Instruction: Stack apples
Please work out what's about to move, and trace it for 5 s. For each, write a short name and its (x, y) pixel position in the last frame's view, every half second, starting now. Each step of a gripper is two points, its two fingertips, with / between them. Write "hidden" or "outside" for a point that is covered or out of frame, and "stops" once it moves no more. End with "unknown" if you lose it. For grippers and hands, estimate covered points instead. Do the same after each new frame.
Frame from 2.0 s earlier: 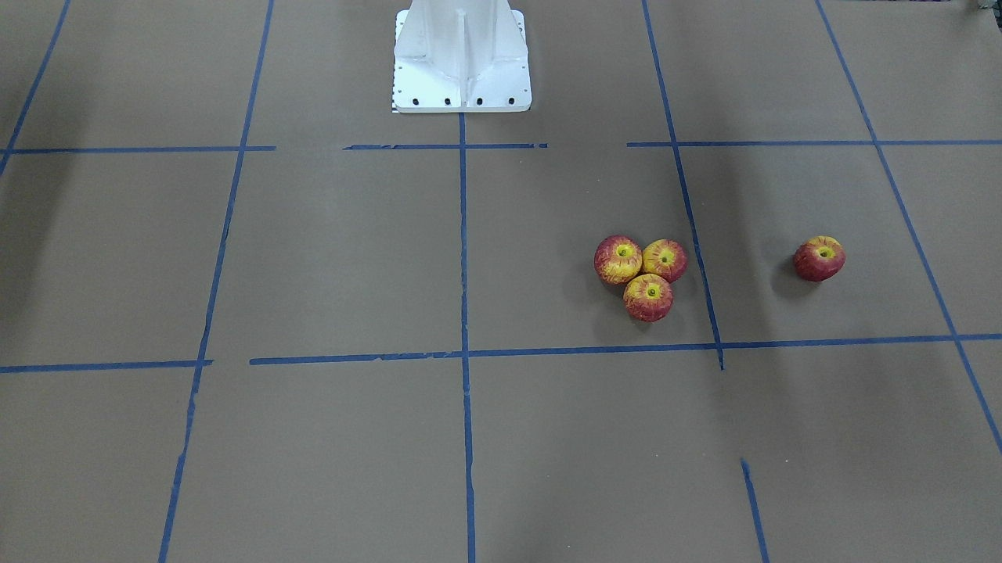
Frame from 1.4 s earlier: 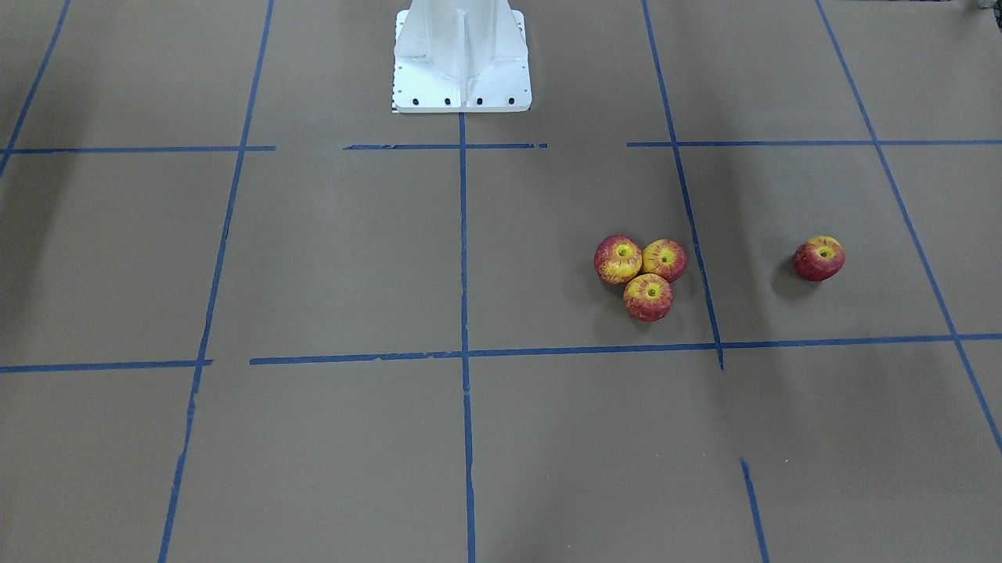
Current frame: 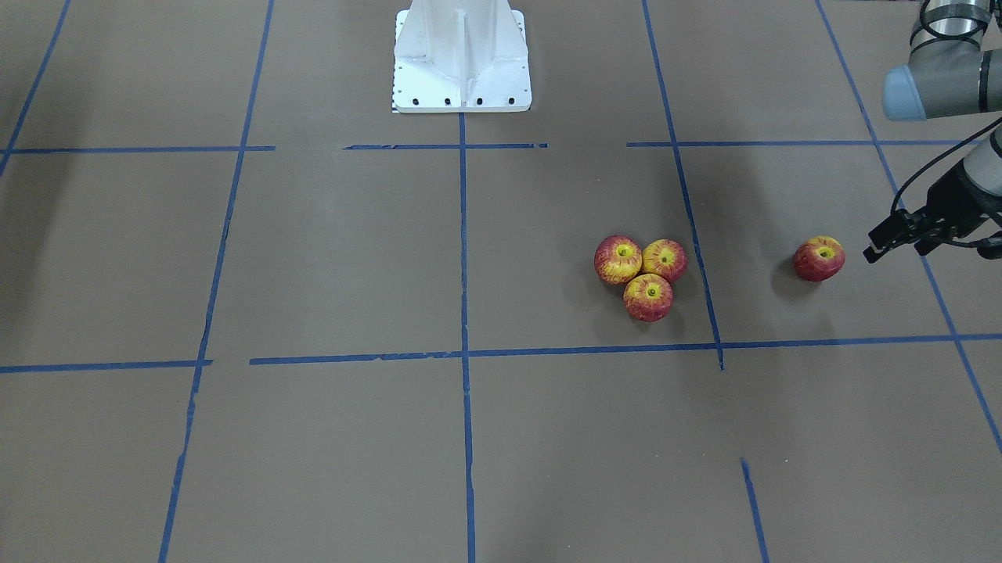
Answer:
red apple: (819, 258) (819, 258) (817, 259) (815, 260) (807, 259) (773, 254) (672, 261) (662, 260) stops
robot's left gripper: (917, 252)/(869, 258) (861, 256)/(815, 264) (850, 257)/(804, 265) (839, 256)/(793, 263) (820, 259)/(783, 264) (761, 258)/(725, 264) (683, 261)/(644, 269) (670, 258)/(631, 267) stops

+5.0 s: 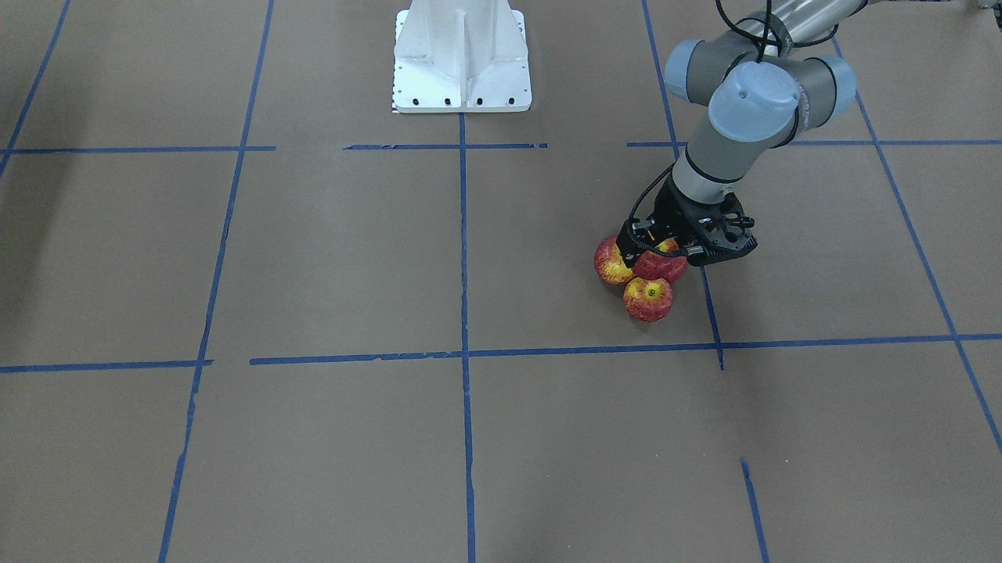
robot's left gripper: (673, 253)/(624, 264) (676, 244)/(625, 255) (718, 230)/(663, 240) (868, 231)/(804, 231) outside/(992, 205) outside outside outside stops

